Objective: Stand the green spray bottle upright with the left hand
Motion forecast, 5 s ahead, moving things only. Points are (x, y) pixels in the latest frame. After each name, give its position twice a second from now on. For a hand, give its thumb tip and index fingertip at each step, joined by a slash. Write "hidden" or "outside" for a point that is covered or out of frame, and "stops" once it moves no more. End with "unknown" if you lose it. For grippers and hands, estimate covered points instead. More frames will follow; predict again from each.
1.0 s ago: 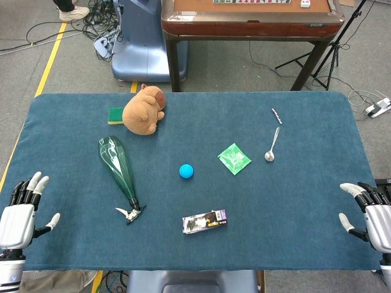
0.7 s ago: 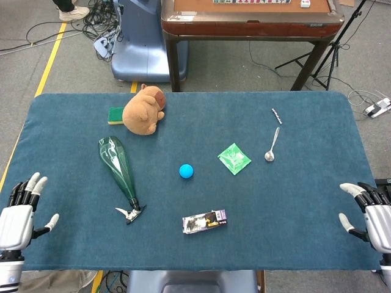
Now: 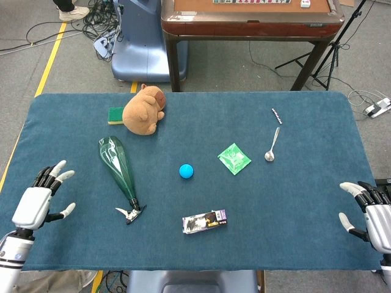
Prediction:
green spray bottle: (120, 172) (120, 172) (120, 172) (120, 172) (111, 169) (93, 175) (90, 175) (90, 175) (90, 174) (89, 171) (86, 172)
left robot hand: (75, 204)/(74, 172) (106, 188)/(113, 157) (129, 176)/(129, 153) (136, 167)/(133, 150) (120, 161)/(111, 148) (97, 169)/(85, 157) (90, 185)/(97, 157) (100, 193)/(109, 166) (106, 193)/(114, 170) (105, 185)/(112, 169) (103, 185)/(108, 169)

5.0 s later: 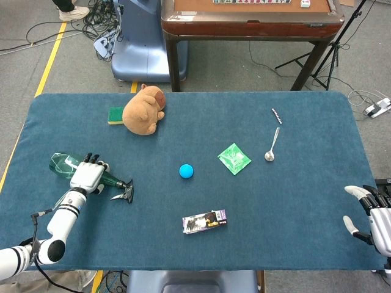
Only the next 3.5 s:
green spray bottle: (86, 172) (97, 167) (112, 156) (116, 158) (114, 160) (110, 162) stops
left robot hand: (103, 185)/(108, 169) (109, 173)/(112, 157) (114, 157)/(114, 141) (113, 158)/(111, 141) (108, 162)/(103, 141) (104, 164)/(97, 137) (95, 164)/(89, 138) (80, 176)/(74, 147)

